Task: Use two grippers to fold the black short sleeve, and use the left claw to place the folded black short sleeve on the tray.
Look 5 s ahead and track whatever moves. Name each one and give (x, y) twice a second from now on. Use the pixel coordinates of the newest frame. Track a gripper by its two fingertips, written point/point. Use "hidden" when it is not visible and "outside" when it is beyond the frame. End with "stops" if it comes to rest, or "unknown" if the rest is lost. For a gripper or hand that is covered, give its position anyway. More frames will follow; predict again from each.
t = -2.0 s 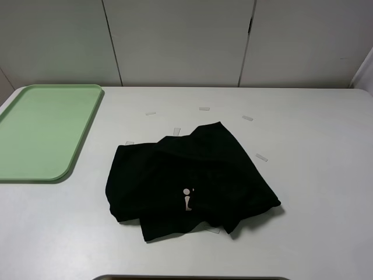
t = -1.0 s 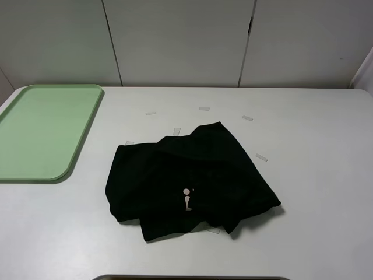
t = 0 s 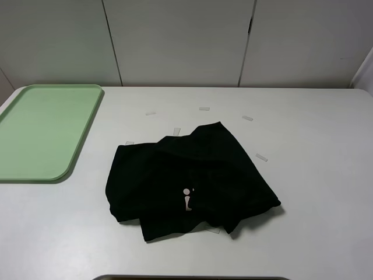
black short-sleeve shirt: (189, 183) (189, 183) (189, 183) (189, 183) (189, 183) (192, 183) (198, 183) (198, 184) (157, 184) (109, 175) (130, 173)
left gripper: outside outside (63, 138)/(22, 156) (107, 149)/(70, 170) (143, 162)/(110, 184) (157, 176)/(128, 196) (167, 183)/(145, 196) (160, 187)/(155, 190) (123, 170)/(118, 173) (83, 148)/(78, 151) (131, 146)/(126, 149)

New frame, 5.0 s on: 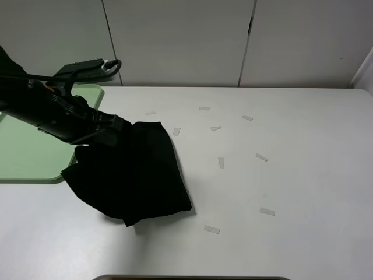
black short-sleeve shirt: (130, 173) (143, 172) (149, 171) (156, 171) (162, 170) stops
left gripper: (131, 146)/(126, 149) (157, 165)/(151, 169) (172, 174)/(162, 182) (187, 183)/(173, 196) (202, 192)/(184, 209) (216, 158)/(196, 177) (183, 128)/(161, 144) (142, 108)/(121, 120) (155, 122)/(136, 135) (172, 135)/(155, 149) (189, 136)/(175, 151)

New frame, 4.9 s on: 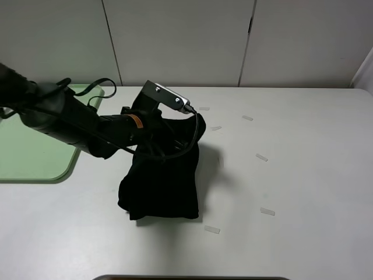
black short-sleeve shirt: (164, 169) (164, 169) (164, 169) (164, 169) (164, 169) (164, 169) (164, 169) (163, 170) (156, 176) stops
left gripper: (188, 137)/(174, 152) (195, 132)/(179, 147) (185, 132)/(161, 144) (144, 150)/(120, 158) (123, 165)/(98, 171) (125, 192)/(96, 195) (134, 197)/(109, 202) (124, 201)/(116, 203) (111, 207)/(99, 209) (131, 203)/(105, 208) (141, 196)/(107, 203)

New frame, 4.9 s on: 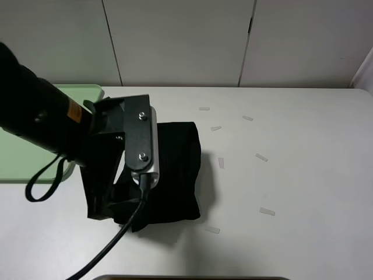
black short-sleeve shirt: (157, 176) (157, 176) (157, 176) (157, 176) (157, 176) (159, 175) (148, 177) (106, 172) (50, 135) (35, 134) (28, 133)
left gripper: (138, 201)/(104, 209) (151, 179)/(118, 184) (150, 157)/(119, 162) (133, 153)/(102, 160) (135, 165)/(103, 173) (150, 168)/(125, 176) (141, 170)/(127, 176) (98, 168)/(93, 171) (39, 129)/(34, 132) (23, 129)/(15, 133) (22, 126)/(7, 134)

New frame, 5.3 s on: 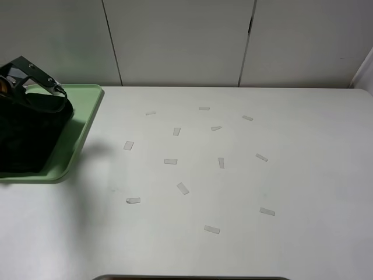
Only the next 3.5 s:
left gripper: (31, 123)/(9, 134) (53, 106)/(30, 119) outside outside outside outside outside outside

